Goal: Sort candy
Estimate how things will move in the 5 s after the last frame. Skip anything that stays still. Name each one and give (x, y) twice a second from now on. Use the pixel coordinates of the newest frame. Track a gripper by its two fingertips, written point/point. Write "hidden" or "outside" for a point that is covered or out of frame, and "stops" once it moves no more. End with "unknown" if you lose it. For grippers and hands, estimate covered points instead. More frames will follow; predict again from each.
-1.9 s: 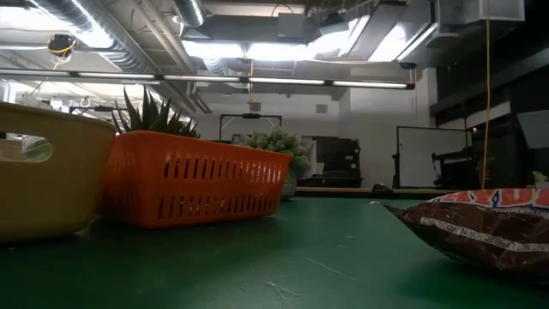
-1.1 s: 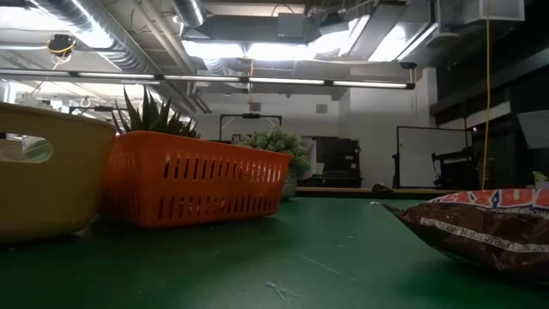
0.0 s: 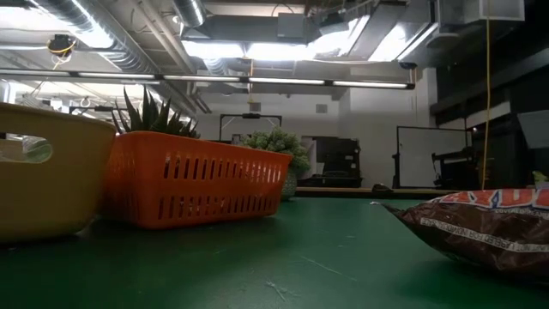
red-orange candy packet: hidden hidden hidden hidden hidden hidden hidden (428, 74) (330, 8) (326, 0) (326, 0)
robot's right gripper: outside outside (495, 27)/(457, 64) outside outside outside outside (428, 67)/(426, 68) outside outside outside

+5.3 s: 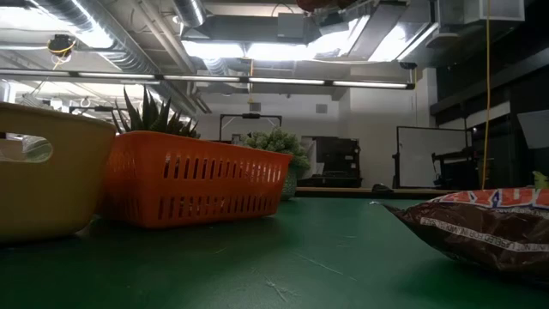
red-orange candy packet: (326, 0) (281, 15) hidden hidden hidden hidden hidden hidden hidden hidden hidden
robot's left gripper: outside outside outside outside outside outside (107, 55)/(92, 36) (253, 33)/(249, 16) (261, 46)/(261, 33) stops
robot's right gripper: outside outside outside/(338, 15) outside/(338, 16) outside/(338, 15) (384, 13)/(353, 34) (453, 83)/(428, 88) (513, 139)/(491, 136) outside/(524, 177) outside/(528, 195) (543, 205)/(543, 205)

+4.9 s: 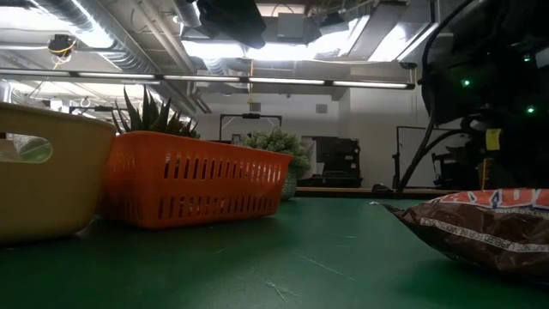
teal and white candy packet: hidden hidden (380, 95) (349, 57) (323, 24) (317, 18) (313, 16) (314, 17) (251, 32) (85, 31) hidden
robot's left gripper: (261, 46)/(261, 33) (261, 46)/(261, 33) (261, 43)/(259, 30) outside outside outside outside outside (297, 9)/(297, 9) (54, 11)/(54, 11) (17, 30)/(12, 26)
robot's right gripper: (546, 206)/(541, 204) (541, 202)/(541, 202) (434, 146)/(434, 146) (344, 86)/(344, 86) (317, 50)/(316, 50) (313, 47)/(313, 47) (306, 35)/(306, 36) (306, 35)/(306, 36) (322, 25)/(315, 50) (361, 44)/(348, 74) (367, 43)/(355, 75)

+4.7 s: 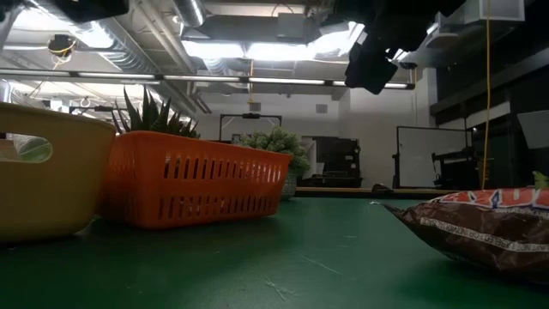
red candy packet: hidden hidden hidden hidden hidden hidden hidden (475, 104) (339, 31) (315, 0) (319, 1)
robot's left gripper: outside (29, 43)/(9, 28) (57, 41)/(29, 16) (80, 45)/(57, 24) (83, 45)/(61, 25) (91, 35)/(69, 11) (141, 29)/(127, 11) (192, 16)/outside outside outside outside
robot's right gripper: (362, 45)/(349, 74) (396, 32)/(378, 69) outside outside outside outside outside (496, 76)/(496, 76) (349, 15)/(349, 15) outside outside

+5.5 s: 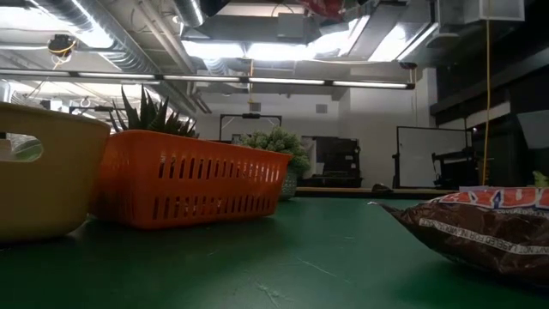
robot's left gripper: outside outside (145, 20)/(145, 20) outside outside outside outside outside outside outside outside
robot's right gripper: outside outside outside outside/(327, 0) outside/(327, 0) outside/(327, 0) outside/(346, 8) outside/(357, 15) outside/(357, 16) outside/(360, 20) outside/(360, 20)

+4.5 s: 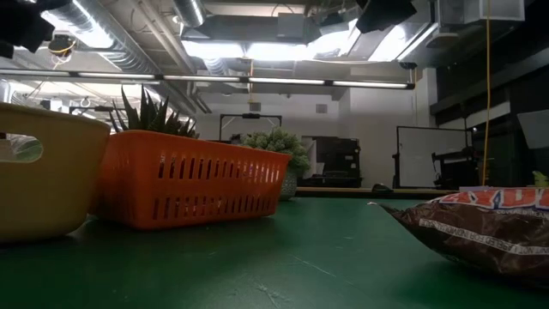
yellow candy packet: hidden hidden hidden hidden hidden hidden hidden (345, 44) (273, 36) hidden hidden
large brown candy bag: (491, 232) (491, 232) (491, 232) (491, 232) (491, 232) (491, 232) (486, 234) (481, 236) stops
robot's left gripper: outside outside outside outside (26, 99)/(15, 92) (103, 87)/(94, 67) (165, 78)/(159, 60) (218, 61)/(217, 47) (228, 51)/(224, 37) (230, 50)/(226, 35) (231, 48)/(228, 33)
robot's right gripper: outside/(360, 20) outside/(360, 20) outside/(372, 27) outside/(500, 81) outside outside outside (450, 89)/(449, 90) (279, 38)/(279, 38) (231, 79)/(231, 79) (210, 101)/(210, 101)

